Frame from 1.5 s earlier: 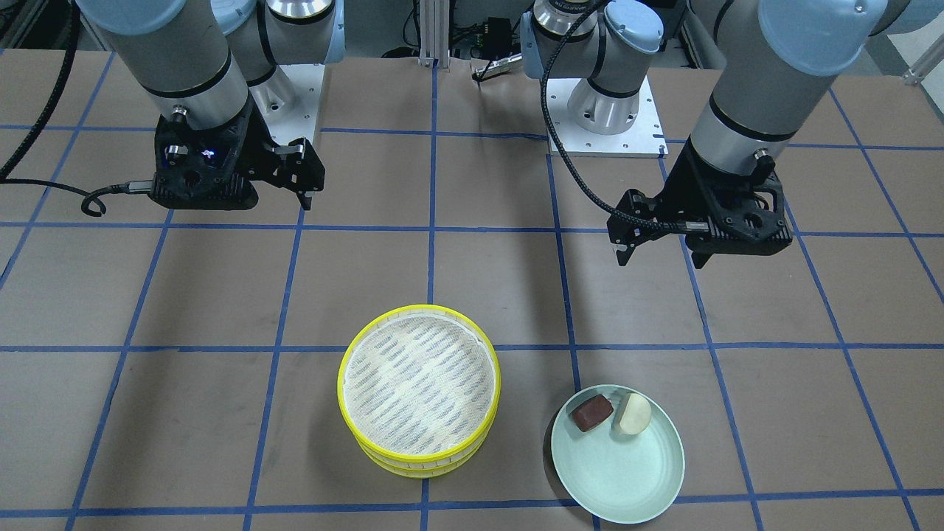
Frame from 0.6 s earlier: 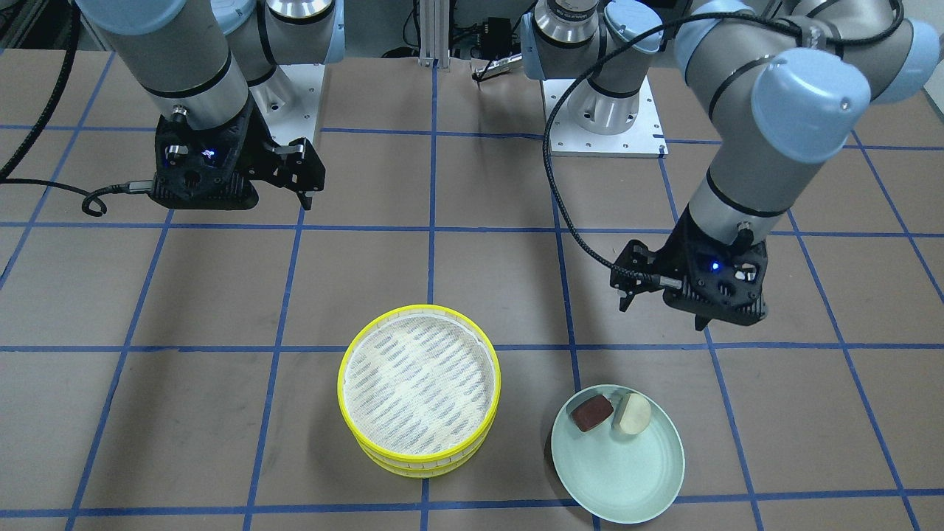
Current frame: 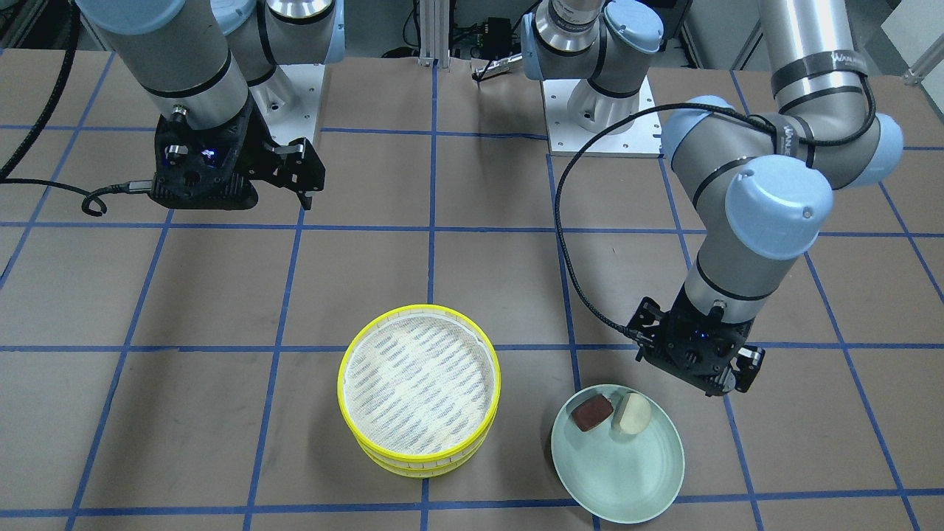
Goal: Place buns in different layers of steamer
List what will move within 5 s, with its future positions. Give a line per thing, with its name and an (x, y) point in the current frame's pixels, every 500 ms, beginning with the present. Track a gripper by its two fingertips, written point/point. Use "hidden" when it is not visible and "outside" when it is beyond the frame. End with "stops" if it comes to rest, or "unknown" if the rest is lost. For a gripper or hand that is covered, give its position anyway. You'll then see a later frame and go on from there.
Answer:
yellow-rimmed steamer layer: (419, 385) (419, 385) (419, 385) (419, 385) (414, 383) (391, 377) (336, 363) (291, 361) (251, 364) (210, 368) (254, 370)
white bun: (633, 413) (632, 415) (631, 417) (630, 419) (638, 423) (631, 421) (599, 411) (550, 405) (493, 401) (436, 398) hidden
robot's left gripper: (704, 410)/(644, 376) (675, 433)/(626, 394) (669, 432)/(625, 393) (658, 428)/(627, 400) (647, 417)/(643, 414) (665, 416)/(661, 412) (633, 400)/(629, 397) (518, 374)/(514, 372) (434, 379)/(431, 376) (437, 391)/(413, 375) (501, 406)/(447, 374)
robot's right gripper: (307, 206)/(235, 206) (310, 221)/(238, 221) (338, 301)/(270, 297) (362, 368)/(304, 360) (355, 375)/(326, 371) (334, 368)/(328, 367) (288, 347)/(282, 347) (171, 359)/(165, 359) (121, 373)/(114, 374) (119, 373)/(113, 374) (141, 372)/(135, 372)

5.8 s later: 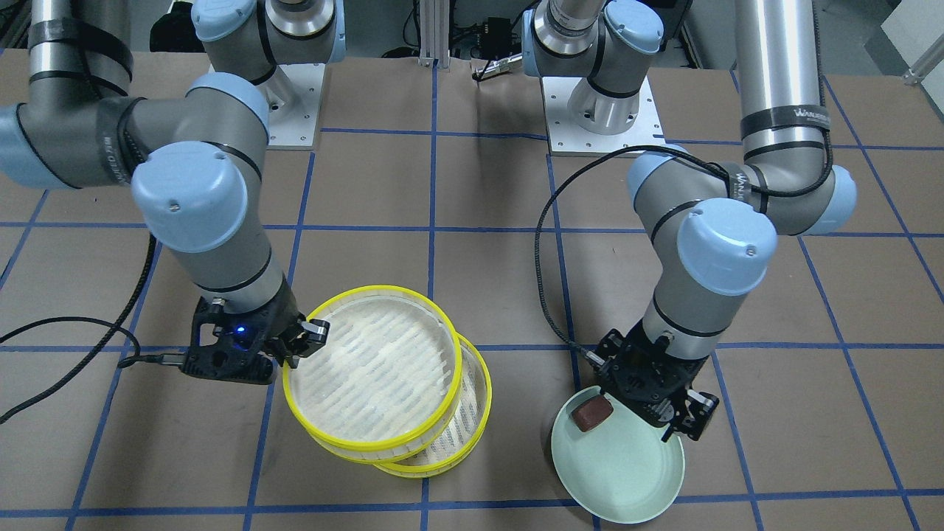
yellow-rimmed steamer layer: (372, 373) (393, 379) (408, 383) stops
brown bun: (592, 412) (592, 412) (591, 412) (589, 414) (587, 417) (588, 418) (598, 415) (612, 409) (627, 403) (634, 394) (635, 390)
robot's left gripper: (675, 434)/(623, 390) (631, 412)/(588, 370) (615, 416)/(576, 377) (614, 432)/(579, 398) (612, 431)/(576, 396) (598, 420)/(588, 410) (604, 419)/(598, 413) (618, 411)/(613, 408) (636, 397)/(631, 394) (639, 392)/(634, 389) (641, 389)/(635, 386)
robot's right gripper: (317, 362)/(311, 361) (333, 367)/(328, 366) (336, 365)/(330, 363) (336, 361)/(331, 360) (337, 362)/(332, 361) (347, 360)/(342, 358) (349, 362)/(344, 360) (345, 363)/(340, 362) stops

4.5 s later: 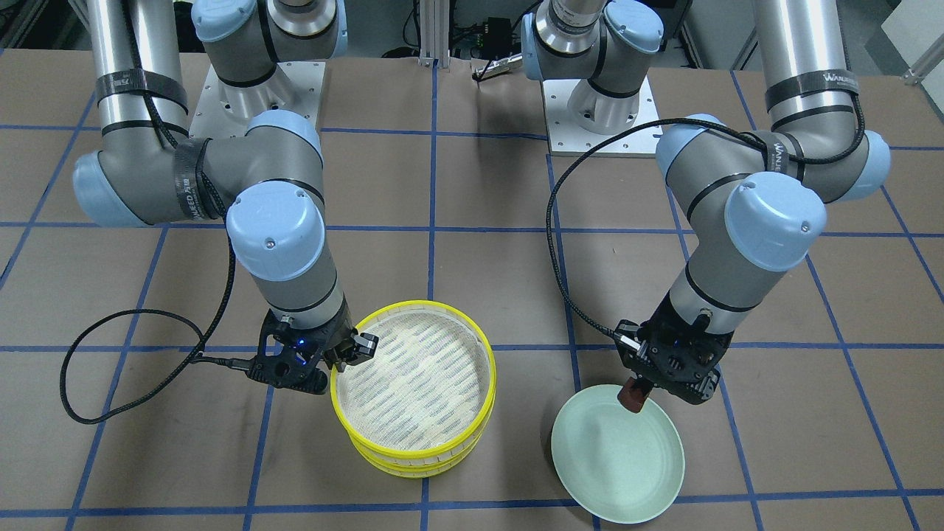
brown bun: (634, 394) (635, 390) (634, 387) (623, 383) (568, 374) (513, 365) (466, 360) (459, 380) (454, 391) stops
robot's left gripper: (639, 392)/(634, 389) (641, 389)/(635, 386) (640, 385)/(634, 382) (613, 377)/(607, 374) (535, 360)/(529, 358) (478, 354)/(472, 353) (470, 350)/(441, 350) (478, 348)/(430, 348) (517, 358)/(463, 354) (642, 355)/(572, 348) (681, 274)/(608, 268)
robot's right gripper: (342, 365)/(336, 364) (341, 365)/(335, 364) (340, 365)/(335, 364) (342, 364)/(335, 363) (349, 364)/(332, 360) (319, 343)/(280, 336) (258, 269)/(205, 262) (266, 229)/(204, 221) (272, 230)/(205, 220) (273, 235)/(206, 225) (292, 224)/(221, 217)

